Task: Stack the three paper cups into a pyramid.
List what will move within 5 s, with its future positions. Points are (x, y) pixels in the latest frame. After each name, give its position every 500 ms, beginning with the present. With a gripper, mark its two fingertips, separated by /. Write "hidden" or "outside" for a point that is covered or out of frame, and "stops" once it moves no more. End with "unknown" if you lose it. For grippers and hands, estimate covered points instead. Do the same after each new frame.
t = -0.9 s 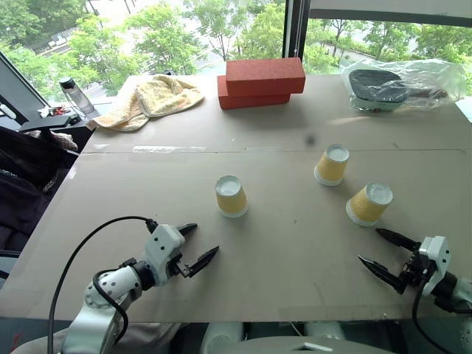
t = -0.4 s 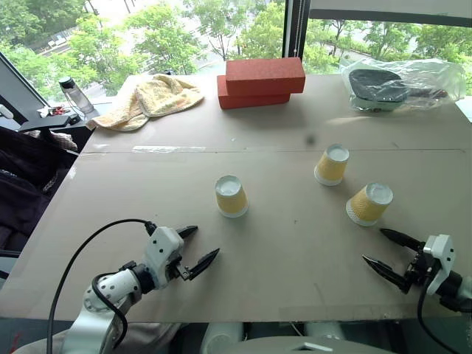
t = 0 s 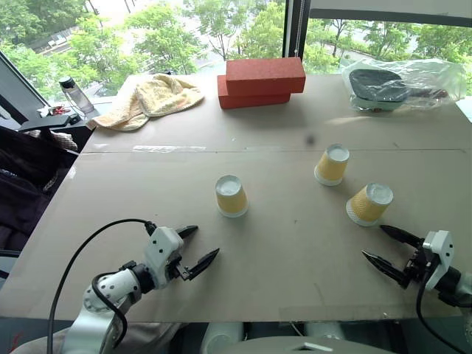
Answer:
yellow paper cup: (369, 204) (372, 205) (370, 200) (369, 197) (358, 192) (304, 188) (290, 187) stops
yellow paper cup: (332, 164) (335, 164) (332, 163) (331, 162) (329, 161) (330, 160) (329, 159) (328, 159) (329, 159) (331, 182) (323, 190)
left gripper: (198, 227)/(220, 249) (215, 219)/(231, 245) (232, 188)/(247, 222) (239, 179)/(251, 219) (239, 181)/(249, 224) (228, 177)/(238, 221) (223, 169)/(235, 211) (228, 149)/(243, 188) (226, 148)/(242, 179) (224, 159)/(239, 195) (227, 165)/(240, 204)
right gripper: (379, 226)/(361, 251) (395, 212)/(372, 233) (391, 187)/(366, 204) (387, 179)/(360, 195) (373, 174)/(350, 187) (315, 169)/(295, 186) (314, 147)/(294, 173) (341, 135)/(316, 152) (338, 138)/(319, 150) (340, 159)/(323, 176) (329, 167)/(313, 184)

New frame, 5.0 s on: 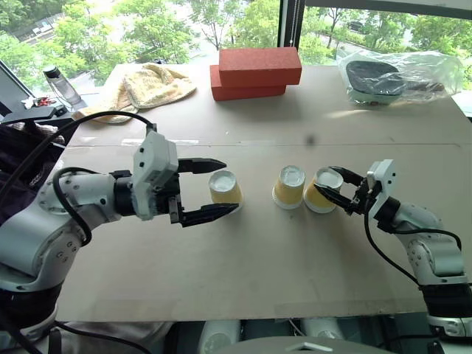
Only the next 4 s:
yellow paper cup: (226, 192) (226, 192) (228, 192) (229, 191) (231, 191) (238, 182) (270, 141) (323, 154) (326, 161)
left gripper: (227, 165)/(240, 204) (222, 166)/(238, 202) (220, 169)/(243, 197) (217, 169)/(245, 189) (219, 169)/(248, 185) (227, 166)/(255, 175) (257, 127)/(289, 137) (315, 131)/(344, 154) (328, 135)/(347, 169)
right gripper: (329, 167)/(313, 184) (335, 160)/(316, 183) (344, 155)/(327, 183) (345, 160)/(333, 193) (347, 165)/(338, 201) (351, 169)/(342, 205) (353, 165)/(342, 201) (367, 168)/(351, 202) (369, 168)/(352, 201)

